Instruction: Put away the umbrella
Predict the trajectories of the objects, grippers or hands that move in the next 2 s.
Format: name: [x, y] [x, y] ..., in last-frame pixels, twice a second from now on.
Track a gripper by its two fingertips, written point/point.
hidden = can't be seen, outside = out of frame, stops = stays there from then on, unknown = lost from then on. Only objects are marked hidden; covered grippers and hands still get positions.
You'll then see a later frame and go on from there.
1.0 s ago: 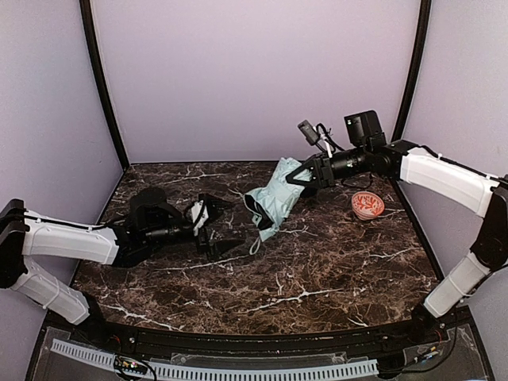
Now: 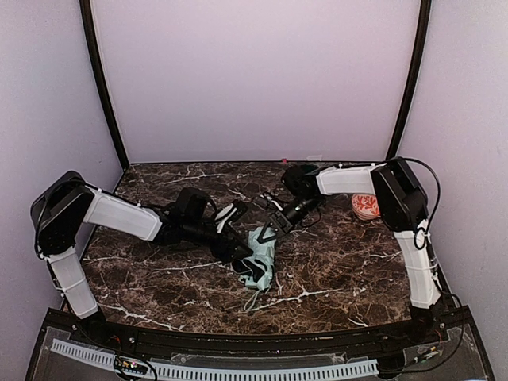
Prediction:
mint green folded umbrella: [259, 258] [260, 257] [267, 260] [271, 263] [271, 263]
robot's left gripper: [243, 240]/[252, 253] [245, 246]/[253, 257] [257, 260]/[261, 270] [210, 201]/[227, 210] [127, 196]/[155, 197]
robot's right gripper: [260, 241]/[263, 240] [256, 217]/[269, 208] [306, 174]/[328, 165] [372, 178]/[398, 182] [403, 200]/[428, 212]

